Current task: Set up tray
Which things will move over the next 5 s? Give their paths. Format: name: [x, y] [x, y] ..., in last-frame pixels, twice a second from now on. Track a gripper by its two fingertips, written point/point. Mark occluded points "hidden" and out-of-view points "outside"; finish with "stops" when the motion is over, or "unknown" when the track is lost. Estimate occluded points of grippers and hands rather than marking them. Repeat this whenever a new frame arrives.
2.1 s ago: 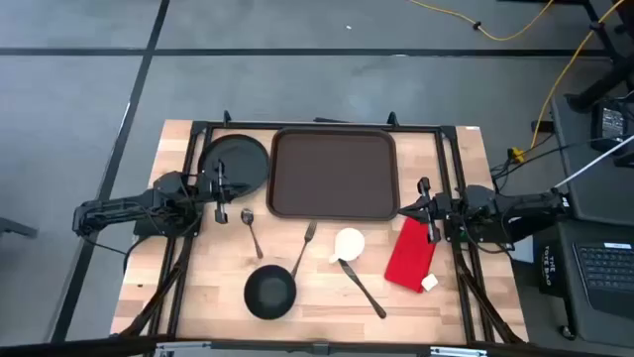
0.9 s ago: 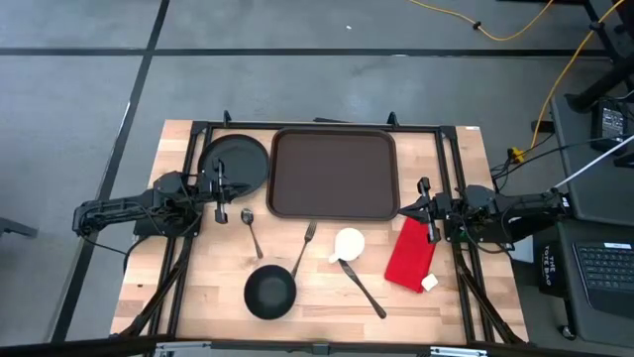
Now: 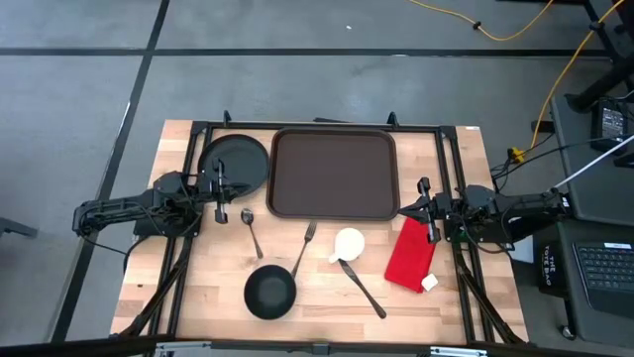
robot's left gripper: [251, 187]/[251, 187] [251, 187]/[251, 187] [251, 187]/[251, 187] [251, 187]/[251, 187] [251, 187]/[251, 187] [251, 187]/[251, 187] [257, 184]/[257, 184] [274, 181]/[274, 181] [278, 191]/[278, 191] [277, 199]/[277, 199] [277, 201]/[277, 201]
robot's right gripper: [399, 212]/[399, 212] [399, 212]/[399, 212] [399, 212]/[399, 212] [399, 212]/[399, 212] [399, 209]/[399, 208] [399, 197]/[399, 196] [394, 192]/[394, 192] [385, 194]/[385, 194] [368, 210]/[368, 210] [357, 228]/[357, 227] [359, 227]/[359, 226]

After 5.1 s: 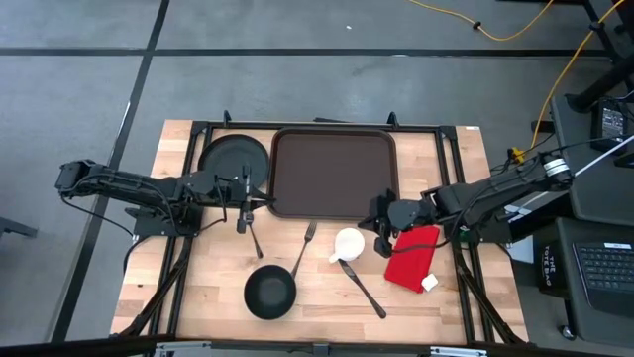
white mug: [348, 244] [348, 244] [348, 244] [348, 244] [348, 244] [348, 244] [348, 244] [349, 243] [348, 234] [343, 215] [337, 198]
robot's left gripper: [277, 201]/[277, 201] [278, 202]/[278, 202] [278, 202]/[278, 202] [278, 202]/[278, 202] [278, 202]/[278, 203] [278, 203]/[278, 203] [278, 203]/[278, 203] [278, 203]/[278, 203] [278, 203]/[277, 203] [277, 203]/[277, 203] [277, 186]/[278, 194]
robot's right gripper: [358, 227]/[358, 227] [361, 231]/[361, 230] [361, 235]/[363, 231] [360, 236]/[364, 227] [359, 238]/[364, 230] [357, 240]/[362, 232] [354, 241]/[359, 233] [355, 235]/[358, 230] [356, 227]/[357, 226] [353, 205]/[353, 204] [344, 176]/[345, 175]

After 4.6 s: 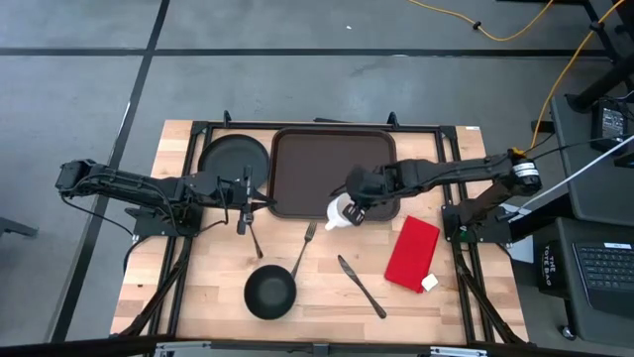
white mug: [342, 211] [335, 195] [329, 179] [324, 165] stops
robot's left gripper: [278, 203]/[277, 203] [278, 184]/[279, 193] [289, 182]/[291, 192] [309, 175]/[313, 185] [314, 170]/[319, 180] [310, 168]/[315, 178] [310, 168]/[314, 177] [309, 168]/[312, 174] stops
robot's right gripper: [352, 199]/[352, 199] [340, 168]/[340, 167] [337, 155]/[337, 155] stops

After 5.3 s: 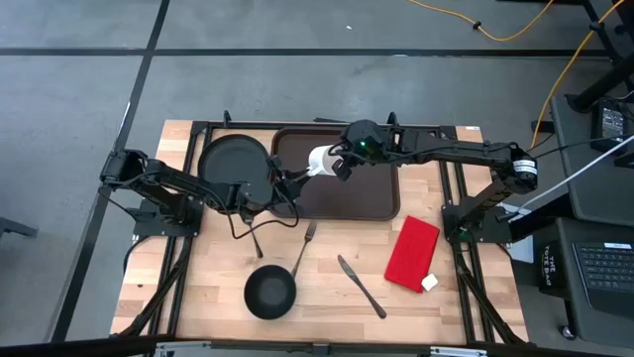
white mug: [323, 161] [322, 159] [321, 154] [310, 152] [299, 145] [296, 137] stops
robot's left gripper: [309, 170]/[310, 172] [309, 169]/[310, 171] [306, 166]/[307, 169] [289, 160]/[290, 162] [279, 150]/[280, 153] [280, 148]/[280, 150] [281, 138]/[282, 140] [287, 140]/[288, 141] [279, 140]/[280, 142] stops
robot's right gripper: [336, 154]/[337, 152] [336, 156]/[340, 150] [343, 152]/[349, 142] [343, 168]/[348, 158] [337, 180]/[337, 179] [340, 172]/[340, 172] [342, 160]/[343, 160] stops

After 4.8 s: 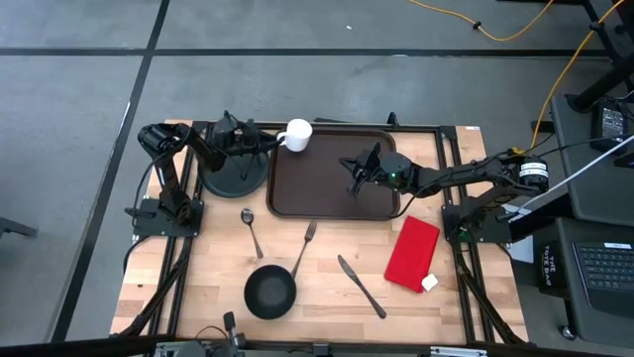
robot's left gripper: [281, 140]/[282, 141] [281, 142]/[281, 143] [280, 142]/[281, 144] [280, 141]/[281, 143] [285, 140]/[285, 142] [283, 138]/[284, 140] [282, 135]/[284, 139] [281, 134]/[284, 138] [282, 129]/[285, 133] [280, 129]/[282, 135] [270, 148]/[272, 152]

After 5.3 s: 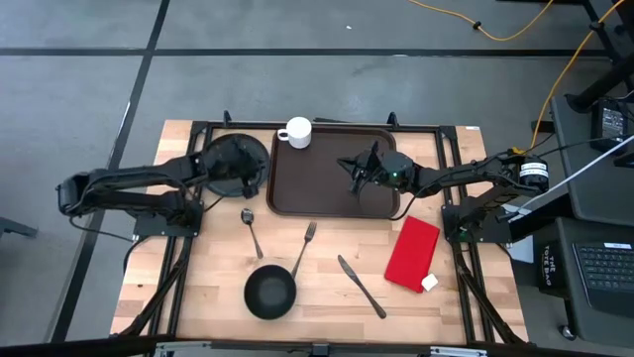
black plate: [234, 165] [234, 165] [234, 165] [234, 165] [234, 165] [234, 165] [232, 164] [227, 163] [230, 162] [244, 157] [259, 152]
robot's left gripper: [264, 164]/[265, 167] [255, 179]/[256, 183] [251, 183]/[254, 191] [241, 190]/[245, 198] [240, 192]/[244, 200] [238, 193]/[241, 200] [239, 194]/[240, 197] [239, 195]/[239, 195] [243, 191]/[243, 191] [247, 187]/[247, 187] [261, 188]/[261, 188]

